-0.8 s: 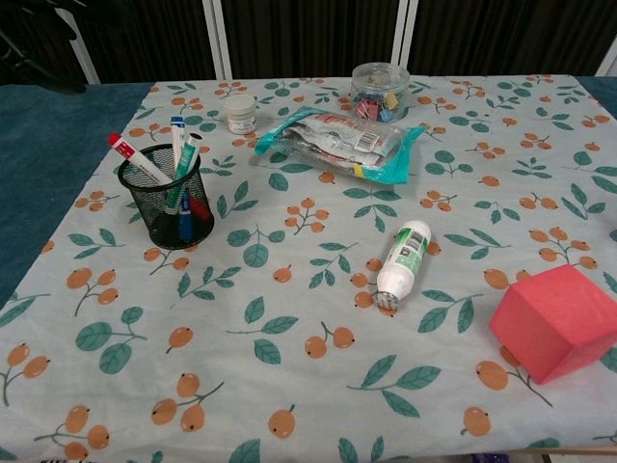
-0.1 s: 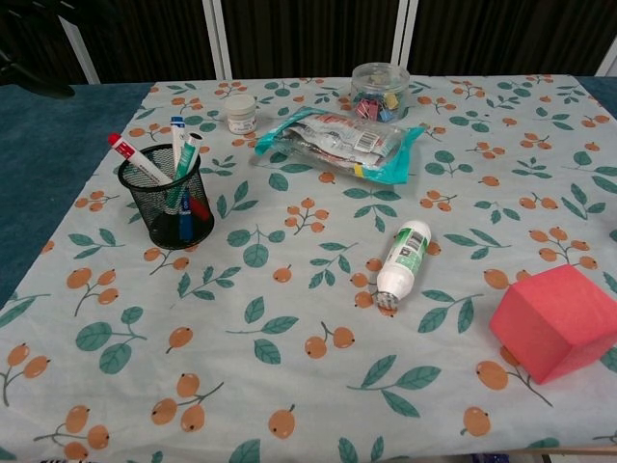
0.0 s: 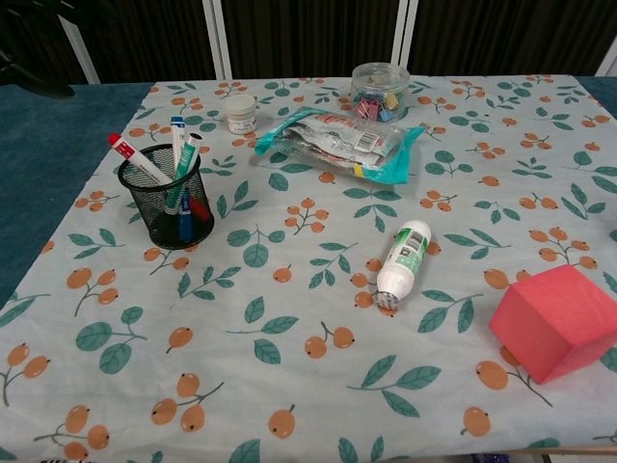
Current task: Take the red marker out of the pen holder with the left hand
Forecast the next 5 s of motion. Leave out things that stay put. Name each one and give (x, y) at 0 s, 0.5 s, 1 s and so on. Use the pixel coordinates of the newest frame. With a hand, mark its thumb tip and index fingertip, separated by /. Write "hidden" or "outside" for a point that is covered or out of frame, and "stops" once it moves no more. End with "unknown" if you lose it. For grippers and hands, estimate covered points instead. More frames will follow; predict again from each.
red marker: (159, 177) (159, 177) (159, 177) (159, 177) (159, 177) (159, 177) (158, 175) (148, 165) (144, 123) (82, 82) (72, 101)
blue marker: (182, 179) (182, 179) (182, 179) (182, 179) (182, 179) (182, 179) (182, 178) (179, 166) (191, 163) (182, 164) (178, 165)
green marker: (182, 174) (182, 174) (182, 174) (182, 174) (182, 174) (182, 174) (182, 172) (187, 157) stops
black and silver robot hand: (73, 94)/(82, 22) (65, 123)/(85, 70) (73, 148)/(95, 112) (108, 162)/(115, 136) (125, 157)/(124, 139) (131, 155)/(127, 141) (131, 158)/(126, 143) (132, 154)/(123, 142) (131, 109)/(121, 94) (67, 68)/(58, 53) (58, 91)/(49, 76)

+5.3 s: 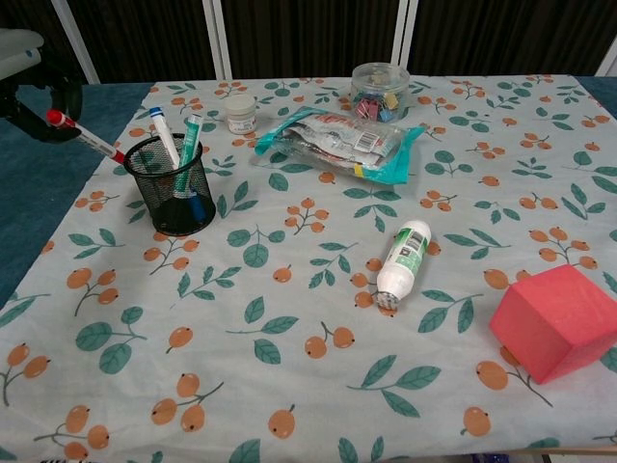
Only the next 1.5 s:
red marker: (91, 140) (102, 177) (95, 215) (95, 215)
black and silver robot hand: (79, 132)/(69, 118) (79, 151)/(85, 108) (47, 146)/(82, 50) outside

